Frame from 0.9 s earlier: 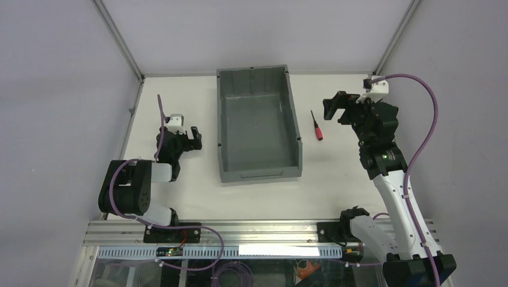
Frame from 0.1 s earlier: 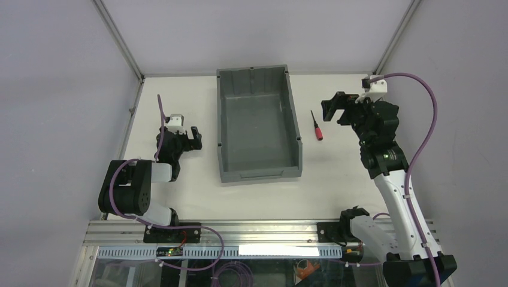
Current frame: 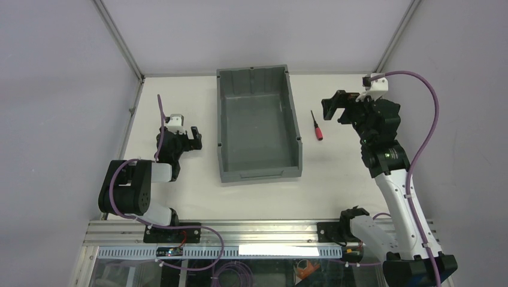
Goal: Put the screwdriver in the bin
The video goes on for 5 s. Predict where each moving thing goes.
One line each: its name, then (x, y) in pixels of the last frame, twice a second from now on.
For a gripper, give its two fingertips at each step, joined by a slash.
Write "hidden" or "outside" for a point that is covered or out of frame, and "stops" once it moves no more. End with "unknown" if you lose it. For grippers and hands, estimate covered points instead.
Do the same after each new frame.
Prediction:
red-handled screwdriver: (317, 127) (317, 127) (317, 127) (317, 127) (317, 127) (317, 127) (317, 127) (317, 126) (320, 115) (321, 100) (304, 94)
right gripper: (326, 119)/(364, 121) (327, 106)/(364, 109) (317, 102)/(352, 105) (314, 111)/(343, 112) (312, 121)/(336, 121) (312, 130)/(330, 128) (314, 133)/(324, 132) (315, 133)/(321, 132) (317, 122)/(324, 121) (317, 107)/(325, 108) (300, 102)/(308, 103)

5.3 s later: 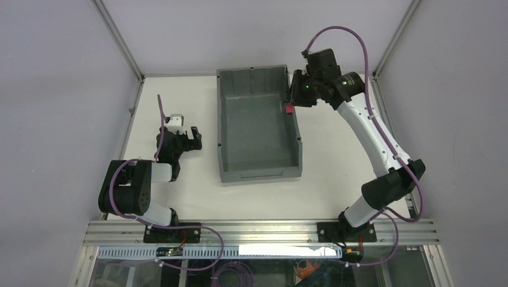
red-handled screwdriver: (288, 94) (267, 107) (263, 119) (262, 127) stops
right gripper: (285, 102)/(293, 103) (264, 115)/(272, 115) (260, 126)/(268, 125) (259, 134)/(266, 133) (257, 135)/(267, 135) (256, 135)/(268, 134) (250, 119)/(276, 118) (265, 95)/(299, 97) (301, 95)/(333, 100) (316, 111)/(344, 116) (318, 121)/(345, 128)

